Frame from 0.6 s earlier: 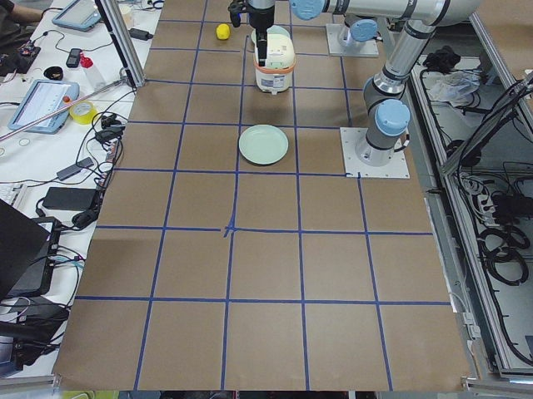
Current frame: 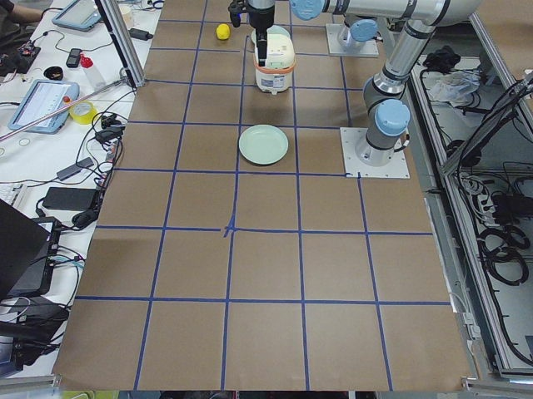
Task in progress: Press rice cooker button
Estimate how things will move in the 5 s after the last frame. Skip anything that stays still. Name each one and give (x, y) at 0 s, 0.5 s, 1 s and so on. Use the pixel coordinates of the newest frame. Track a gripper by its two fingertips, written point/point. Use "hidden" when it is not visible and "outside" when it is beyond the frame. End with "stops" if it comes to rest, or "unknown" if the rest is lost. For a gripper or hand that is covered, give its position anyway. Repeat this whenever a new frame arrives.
right gripper: outside outside outside outside (270, 19)/(270, 17) (270, 24)/(270, 22) (271, 31)/(271, 30) (271, 37)/(271, 35) (271, 21)/(271, 19) outside outside

